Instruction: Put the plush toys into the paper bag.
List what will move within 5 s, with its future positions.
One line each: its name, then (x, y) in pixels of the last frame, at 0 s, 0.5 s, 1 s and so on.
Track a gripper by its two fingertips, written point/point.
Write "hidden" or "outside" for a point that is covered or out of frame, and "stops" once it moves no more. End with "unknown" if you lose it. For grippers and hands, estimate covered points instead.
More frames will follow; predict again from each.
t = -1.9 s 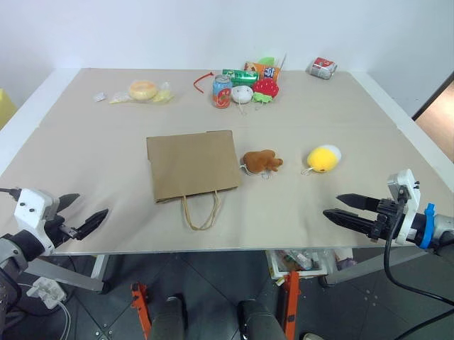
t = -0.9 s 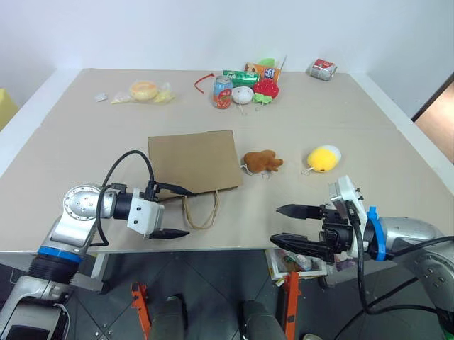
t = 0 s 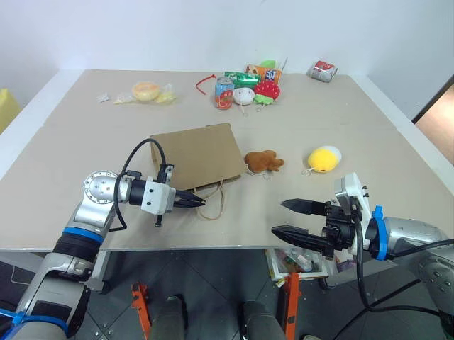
brown paper bag: (199, 160) (203, 162) (203, 167) (203, 170) (205, 168) (206, 167) (202, 168) (200, 171) (201, 171) (199, 170) (196, 170)
yellow and white plush toy: (324, 159) (324, 159) (324, 159) (324, 159) (324, 159) (324, 159) (324, 159) (324, 159) (324, 159) (322, 159) (310, 138)
left gripper: (205, 201)/(205, 204) (214, 165)/(215, 168) (217, 145)/(220, 148) (219, 132)/(221, 136) (219, 109)/(222, 113) (222, 91)/(225, 95) (221, 106)/(224, 109) (223, 141)/(225, 145) (217, 147)/(219, 150) (212, 139)/(214, 143) (209, 131)/(211, 135)
right gripper: (280, 203)/(271, 229) (274, 196)/(261, 221) (255, 191)/(249, 202) (234, 183)/(233, 186) (222, 181)/(220, 184) (212, 180)/(210, 183) (213, 177)/(211, 180) (254, 162)/(251, 165) (306, 151)/(295, 160) (325, 151)/(314, 161) (314, 133)/(307, 139)

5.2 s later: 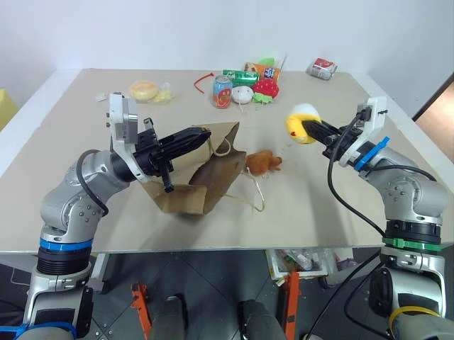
yellow and white plush toy: (303, 124) (244, 161) (216, 170) (207, 171) (198, 175) (190, 180) (188, 181) (188, 181) (186, 182) hidden hidden
brown plush toy: (262, 161) (262, 161) (262, 161) hidden hidden (264, 162) (265, 161) (267, 159) (240, 176) (216, 174) (213, 175)
right gripper: (306, 120)/(302, 124) (246, 157)/(242, 161) (216, 163)/(213, 168) (217, 159)/(212, 163) (241, 155)/(231, 161) (264, 151)/(250, 159) (265, 155)/(259, 161) (268, 154)/(264, 159) (241, 170)/(238, 175) (214, 165)/(210, 169) (223, 163)/(216, 173)

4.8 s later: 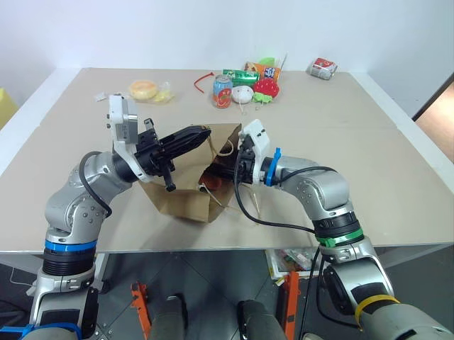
brown paper bag: (194, 174) (195, 175) (195, 175) (198, 171) (214, 166) (219, 170) stops
yellow and white plush toy: hidden hidden hidden (198, 180) (217, 183) (214, 183) (214, 183) (214, 183) (214, 183) (215, 184) hidden
brown plush toy: (212, 175) (214, 174) (214, 174) (216, 172) (231, 161) (231, 165) (231, 165) (231, 165) (231, 165) (231, 166) hidden
left gripper: (209, 127)/(211, 131) (210, 128)/(212, 132) (210, 128)/(212, 132) (209, 129)/(211, 132) (199, 103)/(201, 106) (197, 125)/(199, 127) (176, 103)/(178, 105) (162, 163)/(171, 182) (155, 179)/(170, 205) (173, 172)/(190, 200) (189, 174)/(205, 202)
right gripper: (206, 165)/(203, 169) (247, 160)/(235, 178) (257, 189)/(243, 205) (256, 184)/(251, 190) (262, 144)/(261, 147) (260, 137)/(259, 140) (279, 103)/(277, 106) (292, 159)/(286, 169) (268, 189)/(264, 196) (232, 194)/(230, 196) (223, 186)/(221, 188)

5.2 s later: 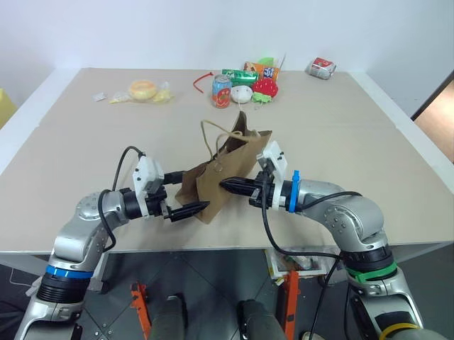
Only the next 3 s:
brown paper bag: (222, 171) (224, 174) (227, 180) (230, 185) (226, 179) stops
left gripper: (194, 174)/(210, 203) (198, 176)/(210, 196) (198, 177)/(205, 189) (198, 179)/(201, 182) (191, 157)/(194, 163) (188, 136)/(192, 147) (186, 115)/(190, 131)
right gripper: (221, 182)/(219, 184) (237, 179)/(235, 181) (257, 178)/(256, 180) (278, 178)/(277, 180) (297, 181)/(295, 184) (299, 182)/(297, 184) (302, 182)/(299, 185)

